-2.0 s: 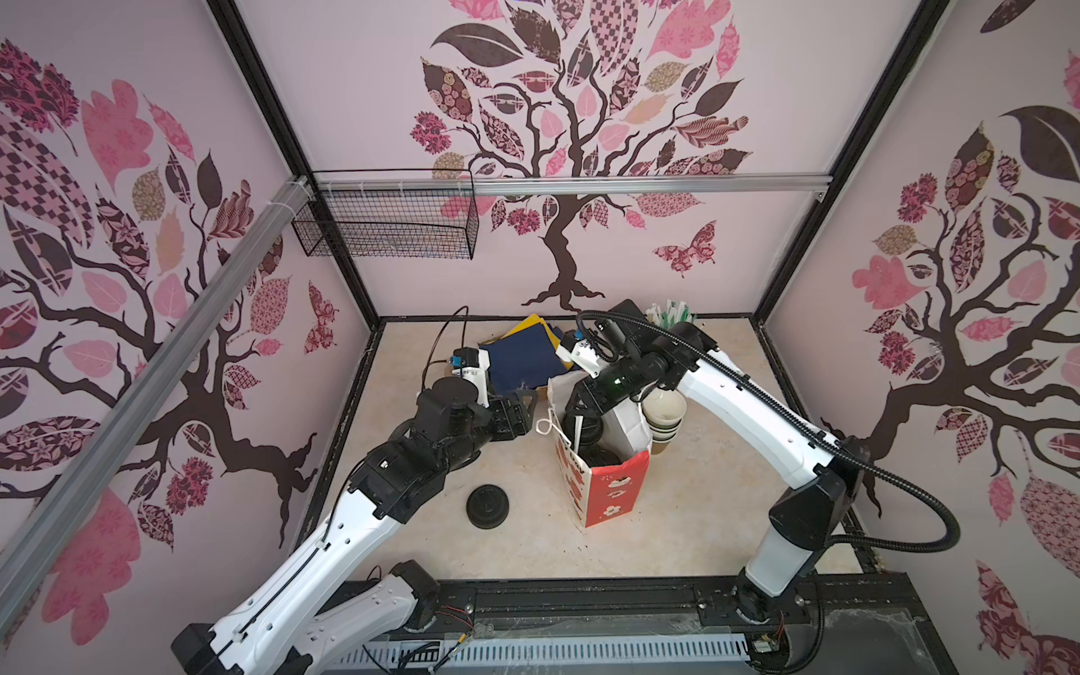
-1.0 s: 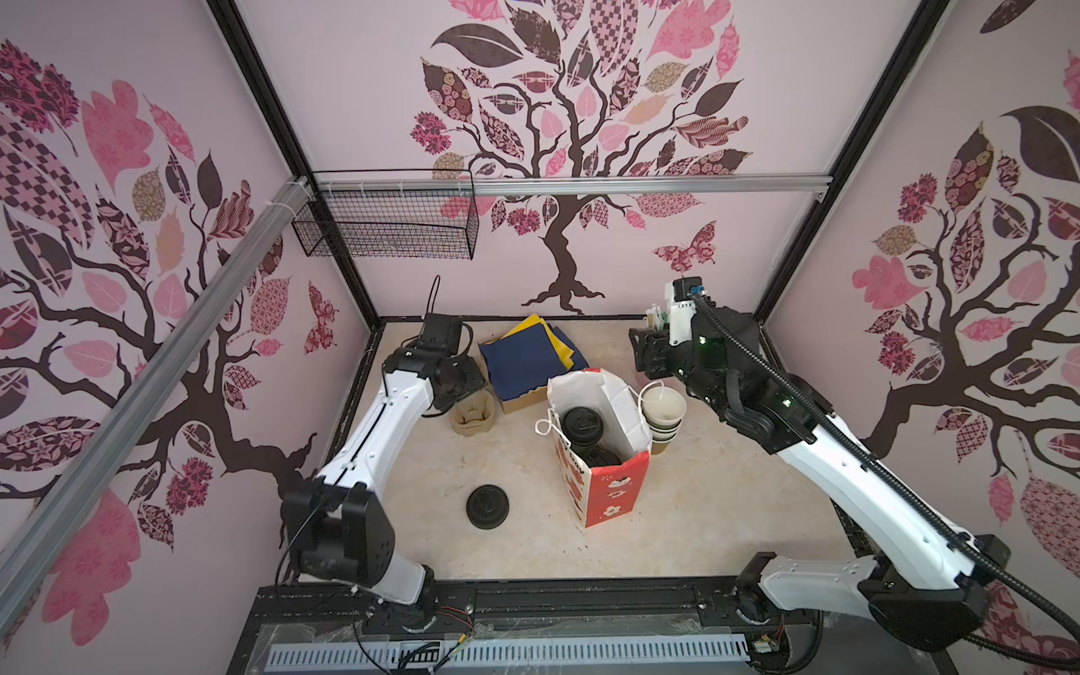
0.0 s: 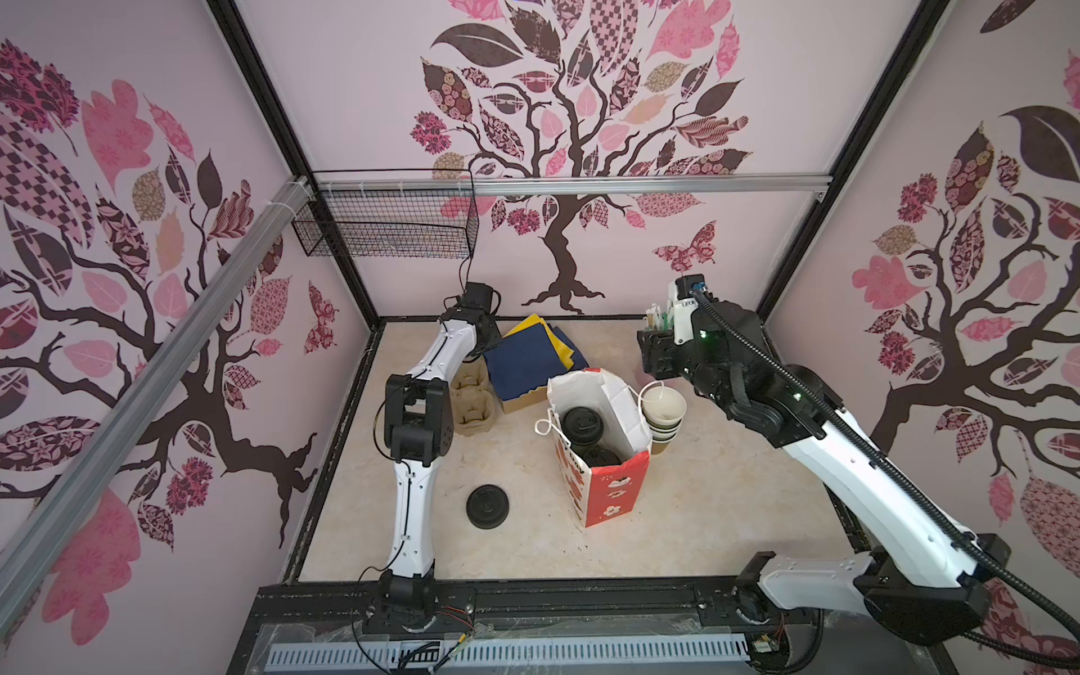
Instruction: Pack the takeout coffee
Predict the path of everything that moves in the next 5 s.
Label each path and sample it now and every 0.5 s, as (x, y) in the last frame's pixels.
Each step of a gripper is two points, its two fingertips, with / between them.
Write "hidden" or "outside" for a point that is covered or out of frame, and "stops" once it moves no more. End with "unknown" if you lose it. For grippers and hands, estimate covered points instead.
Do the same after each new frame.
robot's left gripper: (476, 343)/(485, 339) (474, 348)/(484, 344) (476, 347)/(482, 345) (479, 349)/(482, 347) (480, 347)/(481, 347) (481, 335)/(482, 335) (471, 336)/(472, 336) (458, 335)/(481, 332) (487, 386)/(503, 395) (492, 381)/(508, 392) (492, 378)/(501, 386)
robot's right gripper: (638, 333)/(672, 328) (645, 335)/(679, 331) (647, 337)/(682, 333) (654, 338)/(688, 335) (656, 337)/(690, 335) (666, 334)/(701, 333) stops

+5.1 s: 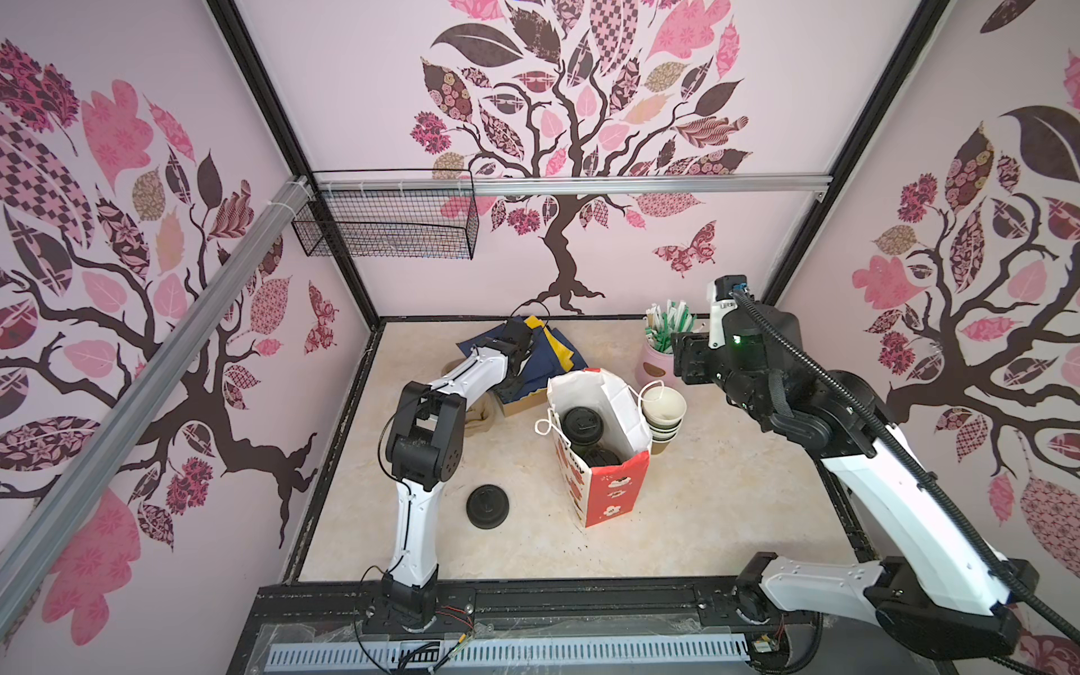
navy blue napkin: (501, 351) (501, 359) (501, 367) (507, 379) (523, 398) (525, 381) (596, 351) (608, 381) (601, 419) (596, 429) (594, 434)
robot's left gripper: (493, 382)/(499, 387) (489, 357)/(490, 357) (471, 344)/(472, 344) (491, 355)/(492, 354) (504, 380)/(504, 380) (495, 370)/(501, 358) (446, 349)/(465, 328) (497, 405)/(518, 389) (496, 414)/(515, 399) (489, 412)/(510, 396) (483, 408)/(505, 392)
robot's right gripper: (671, 336)/(707, 333) (674, 335)/(711, 333) (620, 329)/(649, 317) (532, 391)/(549, 353) (522, 398)/(532, 355) (521, 379)/(521, 378) (615, 323)/(615, 323) (593, 366)/(594, 366) (586, 416)/(586, 415) (572, 425)/(590, 424) (596, 373)/(618, 370)

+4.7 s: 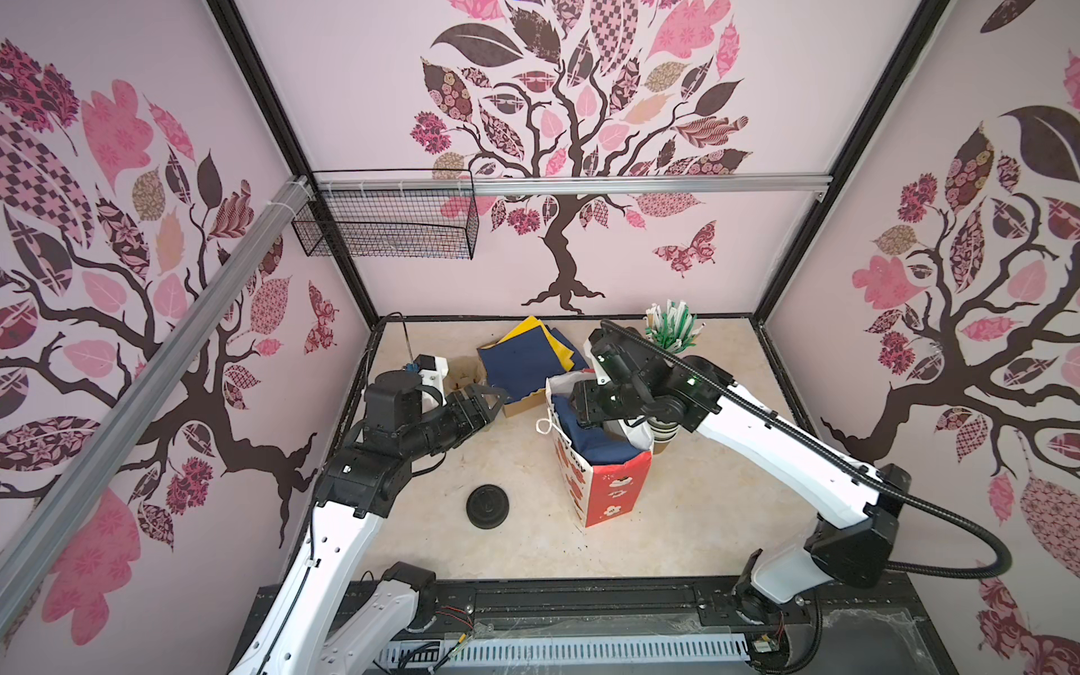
robot's left gripper: (484, 412)/(506, 395) (487, 403)/(506, 389) (478, 362)/(496, 355) (479, 346)/(494, 344) (480, 352)/(495, 350) (464, 361)/(480, 359) (494, 354)/(510, 353) (503, 370)/(522, 371) (514, 376)/(536, 381) (509, 383)/(525, 387) (516, 373)/(520, 374)
robot's right gripper: (568, 404)/(591, 402) (614, 359)/(638, 357) (621, 355)/(643, 354) (620, 360)/(641, 359) (621, 360)/(642, 360) (622, 359)/(644, 359) (626, 359)/(648, 359) stops

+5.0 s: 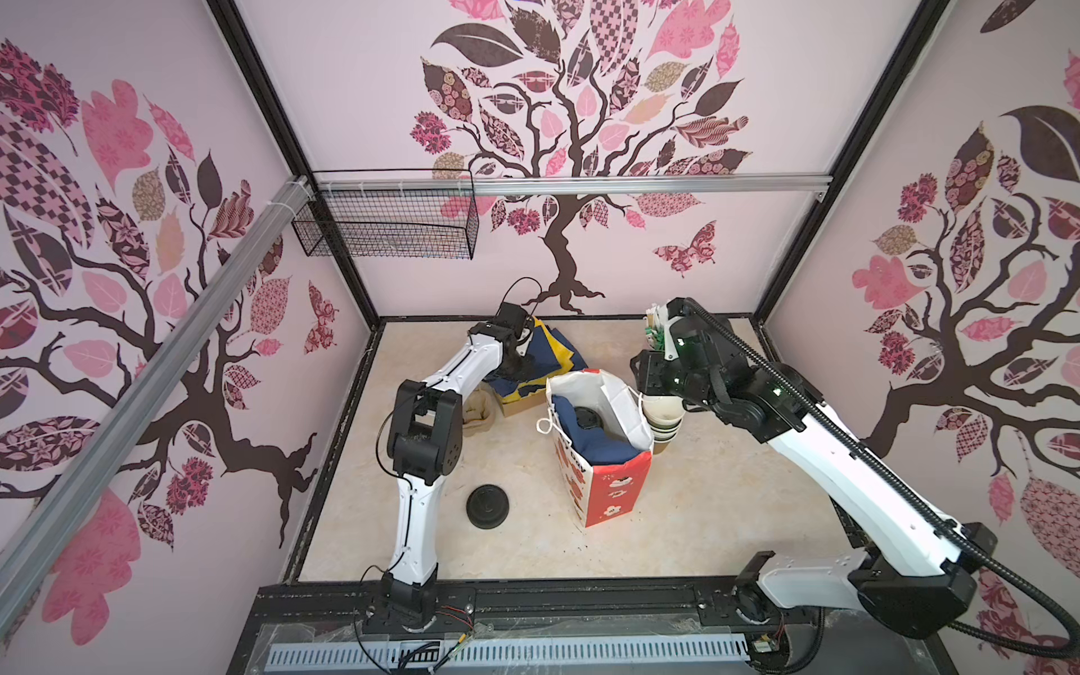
navy blue napkin: (518, 356) (518, 356) (512, 347) (508, 345) (508, 362) (508, 379) (513, 387) (539, 381) (591, 379) (596, 413) (596, 422)
robot's left gripper: (517, 373)/(520, 374) (517, 373)/(518, 373) (505, 350)/(506, 350) (502, 327)/(502, 326) (484, 322)/(484, 321) (507, 336)/(507, 335) (508, 343)/(508, 342) (481, 348)/(489, 330) (501, 393)/(513, 377) (508, 410)/(520, 396) (504, 414)/(517, 399)
robot's right gripper: (631, 362)/(653, 363) (634, 363)/(656, 363) (636, 359)/(658, 360) (626, 351)/(643, 349) (548, 365)/(565, 346) (504, 389)/(516, 349) (499, 364)/(499, 363) (541, 362)/(542, 362) (596, 348)/(596, 348) (582, 401)/(582, 400) (583, 432)/(583, 432)

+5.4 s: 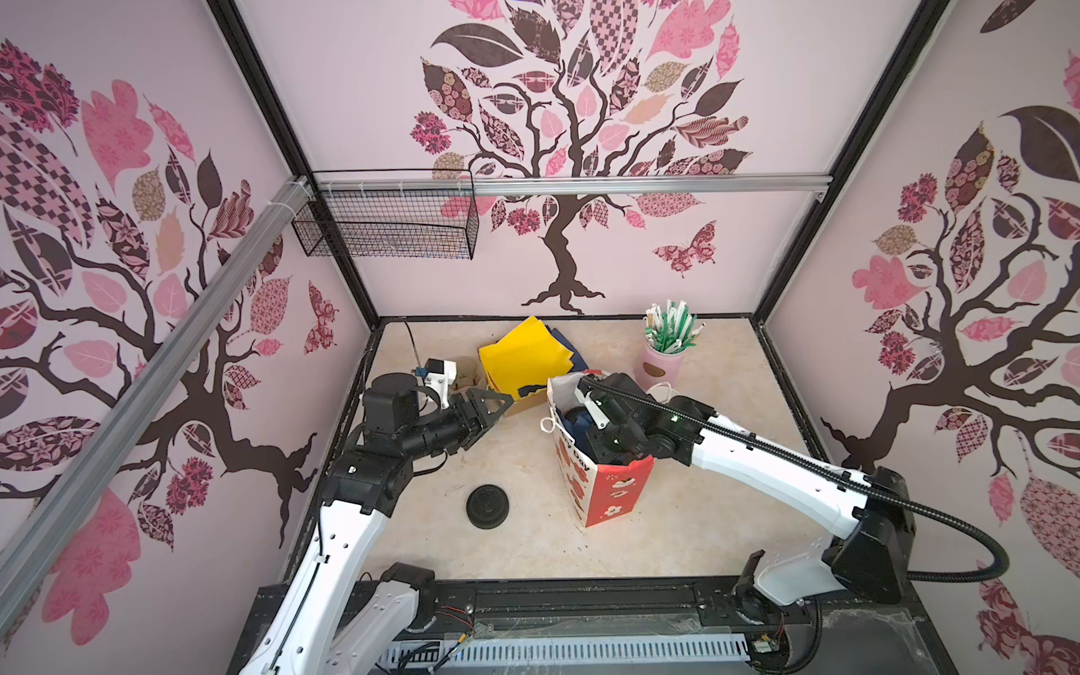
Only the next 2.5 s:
robot's left gripper: (499, 415)/(513, 401) (497, 416)/(511, 401) (493, 412)/(508, 397) (425, 416)/(447, 399) (367, 446)/(402, 423) (377, 430)/(417, 410)
robot's right gripper: (587, 441)/(590, 439) (577, 430)/(596, 419) (588, 392)/(609, 381) (739, 356)/(765, 363) (722, 417)/(748, 425) (700, 407)/(739, 415)

